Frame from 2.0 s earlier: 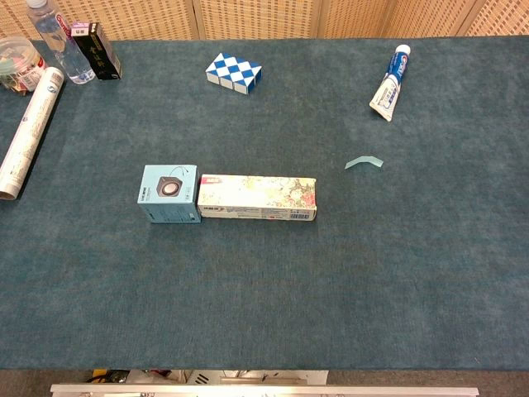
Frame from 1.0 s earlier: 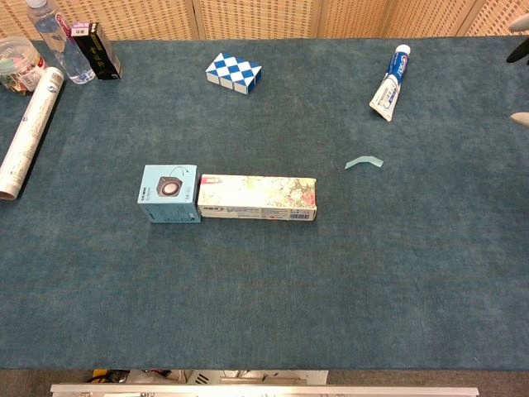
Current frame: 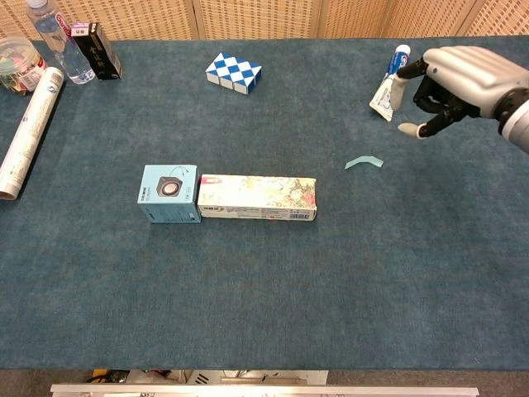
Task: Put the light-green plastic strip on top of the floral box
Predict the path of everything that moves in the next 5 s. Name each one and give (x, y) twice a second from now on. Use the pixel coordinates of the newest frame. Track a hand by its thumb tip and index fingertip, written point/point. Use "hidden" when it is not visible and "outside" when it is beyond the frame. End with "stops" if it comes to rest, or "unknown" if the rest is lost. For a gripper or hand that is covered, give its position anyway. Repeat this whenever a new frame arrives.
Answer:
light-green plastic strip: (364, 160) (364, 160) (364, 160) (364, 160) (364, 161) (357, 162) (323, 166) (287, 176) (264, 178) (255, 178) (254, 181)
right robot hand: (400, 127)/(395, 108) (379, 151)/(372, 136) (363, 166)/(358, 153) (354, 166)/(349, 158) (350, 167)/(350, 162) (343, 163)/(345, 158) (306, 161)/(309, 156) (271, 167)/(275, 162) (248, 167)/(252, 162) (240, 166)/(244, 162) (239, 170)/(243, 165)

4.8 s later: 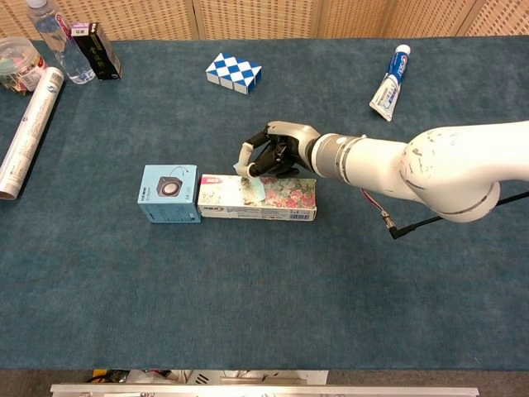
right robot hand: (237, 169)/(242, 165) (243, 171)/(244, 165) (246, 172)/(245, 160) (256, 156)/(253, 132) (336, 99)/(326, 82) (443, 66)/(432, 45) (475, 46)/(464, 29) (472, 31)/(468, 0) (459, 33)/(463, 0) (460, 41)/(473, 0) (464, 43)/(481, 0)
left robot hand: outside outside outside outside outside (12, 177)/(57, 110) (93, 165)/(148, 122) (153, 188)/(217, 148) (188, 198)/(250, 169) (210, 206)/(267, 183) (218, 210)/(270, 191)

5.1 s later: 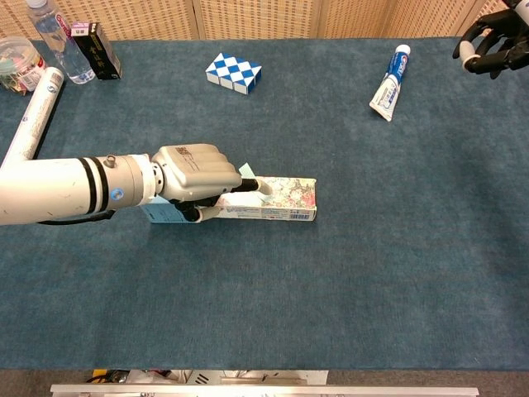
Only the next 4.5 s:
right robot hand: (465, 44)/(483, 0) (469, 45)/(488, 0) (471, 44)/(490, 0) (473, 42)/(491, 0) (477, 41)/(494, 0) (479, 42)/(496, 0) (482, 43)/(499, 0) (486, 43)/(503, 0) (494, 40)/(511, 0) (515, 33)/(527, 0)
left robot hand: (219, 210)/(270, 192) (217, 212)/(268, 195) (216, 216)/(268, 200) (215, 217)/(267, 201) (216, 214)/(267, 197) (219, 213)/(269, 197) (223, 213)/(272, 197) (225, 213)/(274, 197) (219, 203)/(267, 183) (198, 175)/(249, 146)

